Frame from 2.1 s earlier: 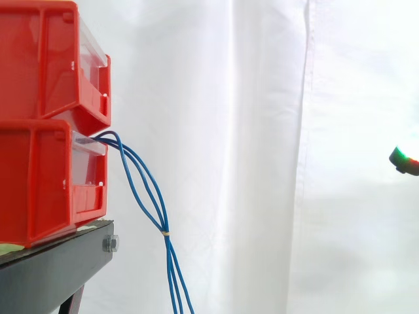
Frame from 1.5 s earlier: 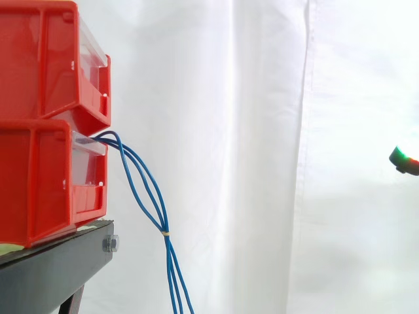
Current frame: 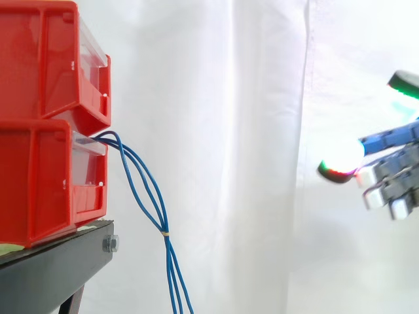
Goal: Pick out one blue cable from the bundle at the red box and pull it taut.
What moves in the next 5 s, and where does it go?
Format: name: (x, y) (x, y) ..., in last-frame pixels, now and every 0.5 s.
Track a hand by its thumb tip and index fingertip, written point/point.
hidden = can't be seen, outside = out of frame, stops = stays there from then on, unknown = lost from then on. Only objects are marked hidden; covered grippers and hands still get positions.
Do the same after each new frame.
five-fingered robot hand: (401, 99)/(338, 159) (327, 178)/(275, 224) (314, 157)/(261, 200) (291, 190)/(237, 234) (263, 221)/(208, 266) (244, 234)/(182, 279) (245, 221)/(172, 272) (242, 210)/(159, 264) (220, 213)/(133, 270) (196, 217)/(109, 273) (194, 218)/(111, 257)

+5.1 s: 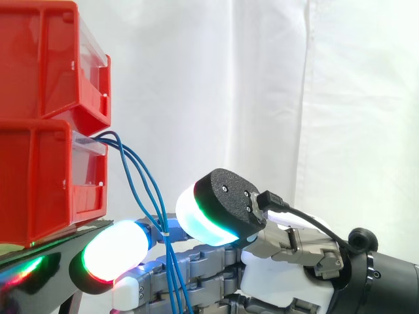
blue cable: (160, 206) (160, 206) (160, 206) (161, 206) (162, 206) (167, 206) (175, 205) (171, 205) (164, 206) (157, 207) (157, 208)
blue cable: (163, 205) (163, 205) (163, 205) (163, 205) (164, 205) (168, 205) (173, 205) (168, 205) (162, 206) (156, 207) (157, 208)
blue cable with yellow tie: (141, 206) (141, 206) (141, 206) (142, 206) (143, 205) (150, 202) (159, 199) (157, 200) (154, 201) stops
five-fingered robot hand: (193, 218)/(111, 253) (192, 215)/(120, 243) (194, 220)/(126, 244) (195, 227)/(130, 247) (192, 232)/(131, 250) (191, 232)/(137, 246) (190, 229)/(148, 243) (187, 226)/(148, 245) (185, 222)/(146, 248) (182, 219)/(144, 251) (184, 218)/(147, 249)

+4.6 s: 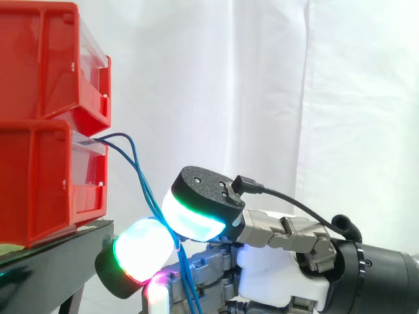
blue cable: (156, 207) (158, 208) (173, 203) (184, 198) (182, 202) (184, 205) (201, 201) (214, 194) (226, 186) (231, 182) (232, 181)
blue cable: (155, 207) (157, 209) (171, 203) (182, 197) (180, 202) (182, 207) (200, 201) (212, 192) (223, 183) (228, 179) (228, 179)
blue cable with yellow tie: (149, 203) (153, 204) (165, 198) (174, 191) (173, 198) (176, 204) (194, 199) (204, 188) (212, 175) (215, 170) (215, 170)
five-fingered robot hand: (182, 218)/(143, 252) (184, 218)/(148, 249) (192, 204)/(158, 235) (198, 192)/(166, 223) (204, 205)/(171, 233) (215, 219)/(181, 241) (236, 218)/(197, 232) (247, 205)/(206, 220) (255, 189)/(212, 207) (254, 172)/(215, 203) (247, 155)/(214, 203)

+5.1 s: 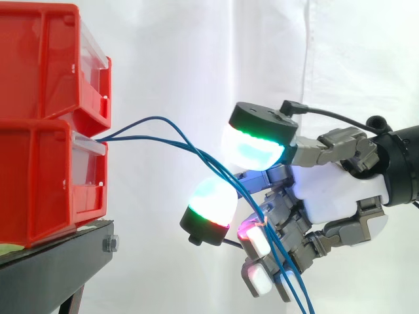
blue cable: (232, 181) (232, 182) (231, 183) (233, 184) (235, 185) (245, 182) (237, 184) (234, 188) (235, 191) (243, 185) (251, 178)
blue cable: (228, 179) (228, 180) (228, 181) (227, 181) (225, 181) (227, 183) (229, 182) (230, 185) (234, 188) (242, 182) (251, 175)
blue cable with yellow tie: (215, 170) (215, 172) (215, 175) (215, 175) (215, 175) (204, 169) (206, 167) (205, 170) (205, 171) (211, 165) (217, 159)
five-fingered robot hand: (245, 151)/(214, 203) (246, 162)/(216, 205) (247, 173)/(219, 206) (256, 185)/(222, 206) (265, 197)/(226, 206) (275, 207)/(227, 201) (263, 192)/(222, 205) (260, 188)/(226, 212) (260, 187)/(230, 216) (261, 176)/(234, 208) (263, 166)/(237, 200)

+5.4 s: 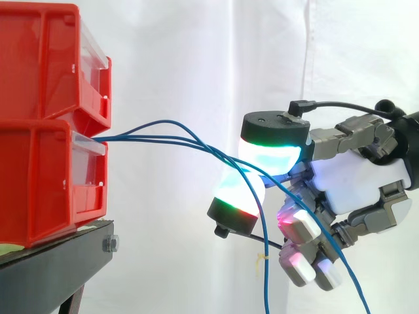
blue cable: (257, 173) (261, 171) (270, 149) (265, 188) (274, 179) (281, 171) (278, 172) (272, 173) stops
blue cable: (259, 170) (261, 163) (264, 146) (249, 179) (263, 172) (268, 160) (261, 159) (252, 160) (250, 160) stops
blue cable with yellow tie: (221, 154) (220, 150) (242, 137) (227, 162) (246, 161) (249, 151) (244, 150) (240, 152) (238, 153) stops
five-fingered robot hand: (264, 158)/(240, 193) (261, 154)/(237, 188) (272, 133)/(252, 168) (289, 177)/(268, 213) (317, 176)/(295, 209) (321, 165)/(296, 198) (317, 167)/(289, 197) (313, 172)/(281, 198) stops

